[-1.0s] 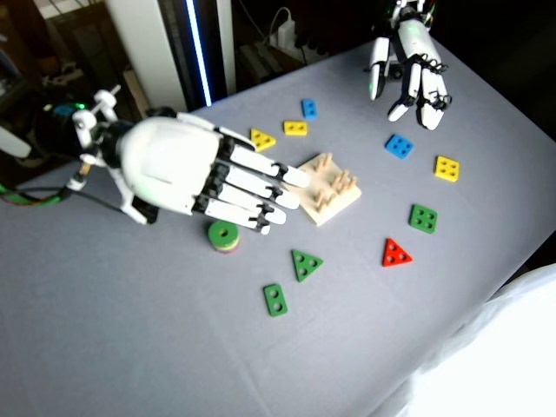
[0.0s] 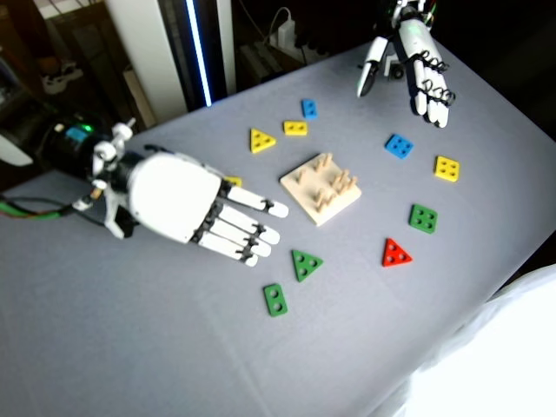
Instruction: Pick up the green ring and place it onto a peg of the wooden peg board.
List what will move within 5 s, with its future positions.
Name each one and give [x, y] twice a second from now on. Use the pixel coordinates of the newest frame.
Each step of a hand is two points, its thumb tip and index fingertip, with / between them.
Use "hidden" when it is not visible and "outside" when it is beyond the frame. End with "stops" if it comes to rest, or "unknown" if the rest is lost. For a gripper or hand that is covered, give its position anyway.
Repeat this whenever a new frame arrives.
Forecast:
left hand: [231, 188]/[288, 212] [219, 213]/[277, 237] [213, 222]/[267, 245] [211, 222]/[256, 245] [212, 221]/[249, 240] [223, 211]/[253, 224] [268, 168]/[297, 174] [285, 157]/[313, 162] [299, 148]/[328, 153] [304, 150]/[332, 154] [302, 156]/[331, 160]

